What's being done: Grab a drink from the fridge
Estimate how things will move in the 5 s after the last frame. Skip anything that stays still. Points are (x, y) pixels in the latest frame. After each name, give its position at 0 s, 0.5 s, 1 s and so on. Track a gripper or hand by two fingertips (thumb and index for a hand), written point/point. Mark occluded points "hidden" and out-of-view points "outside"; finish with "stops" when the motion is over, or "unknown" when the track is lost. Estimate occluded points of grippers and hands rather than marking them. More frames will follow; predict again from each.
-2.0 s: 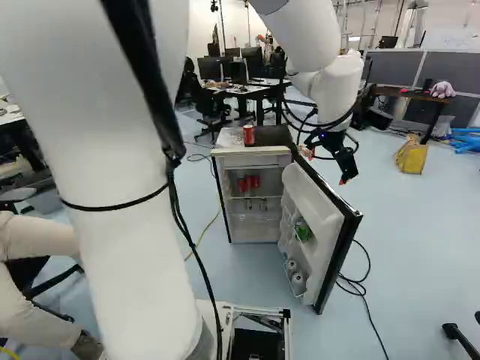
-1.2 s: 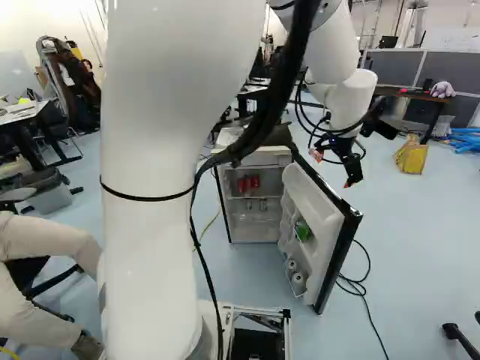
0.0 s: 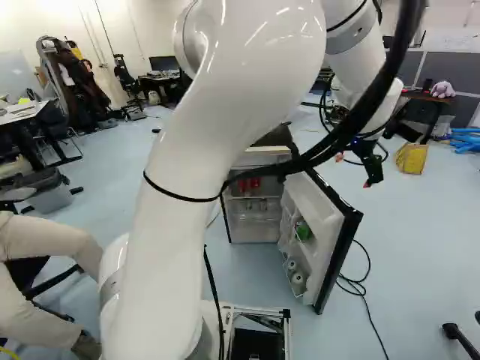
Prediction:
black mini fridge door: (316, 229) (316, 229) (316, 229) (316, 229) (316, 229) (316, 229) (311, 230) (304, 231) (293, 231) (284, 230) (275, 228)
robot gripper: (337, 161)/(365, 187) (337, 165)/(365, 191) (337, 169)/(364, 196) (337, 172)/(364, 199) (334, 175)/(361, 202) (329, 178)/(355, 206) (323, 182)/(348, 210) (317, 185)/(341, 214) (310, 187)/(332, 216) (300, 188)/(322, 217) (289, 188)/(311, 216)

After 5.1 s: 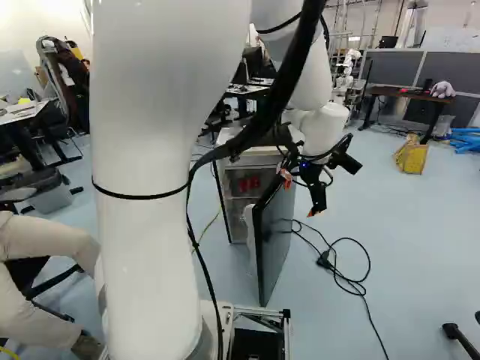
black mini fridge door: (273, 228) (266, 226) (263, 223) (259, 220) (257, 216) (256, 212) (255, 209) (255, 206) (255, 204) stops
robot gripper: (287, 188)/(308, 216) (275, 189)/(298, 214) (263, 189)/(286, 214) (252, 189)/(276, 213) (241, 187)/(266, 209) (234, 185)/(259, 205) (231, 181)/(256, 199) (227, 177)/(253, 193) (225, 174)/(251, 187) (223, 171)/(249, 184) (222, 168)/(248, 181)

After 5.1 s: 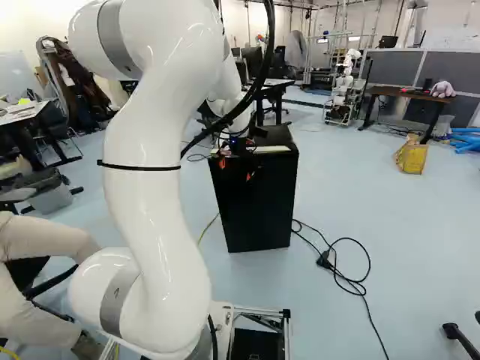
robot gripper: (222, 167)/(247, 180) (222, 165)/(247, 177) (221, 164)/(246, 175) (219, 165)/(245, 177) (219, 164)/(246, 176) (219, 162)/(249, 171) (222, 155)/(251, 161) (228, 145)/(256, 151) (232, 139)/(258, 145) stops

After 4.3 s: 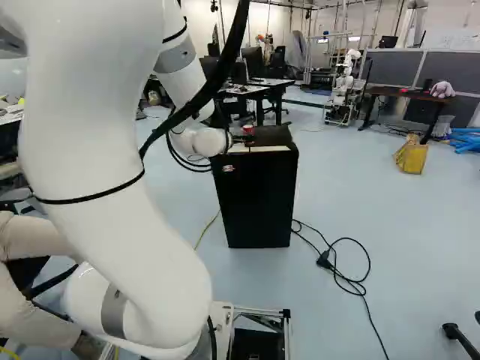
robot gripper: (233, 137)/(259, 143) (234, 140)/(260, 146) (235, 143)/(261, 148) (236, 141)/(261, 145) (237, 138)/(261, 141) (238, 136)/(261, 139) (238, 135)/(261, 138) (239, 134)/(262, 136) stops

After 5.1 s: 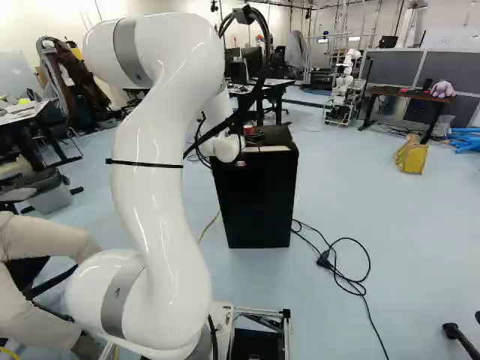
red soda can: (248, 135) (248, 135) (248, 135) (249, 132) (249, 127) (249, 124) (247, 125) (244, 128) (237, 136) (230, 148) (225, 161)
robot gripper: (241, 132)/(264, 134) (242, 132)/(262, 134) (243, 132)/(259, 134) (243, 130)/(255, 131) (243, 124)/(256, 126) (243, 122)/(256, 124) (241, 123)/(254, 124) (237, 126)/(251, 128) (230, 134)/(245, 136) (222, 146)/(238, 148) (217, 158)/(234, 161)
human hand: outside outside outside outside outside outside outside (1, 230)/(9, 241) (0, 237)/(2, 247) (0, 238)/(1, 247) outside

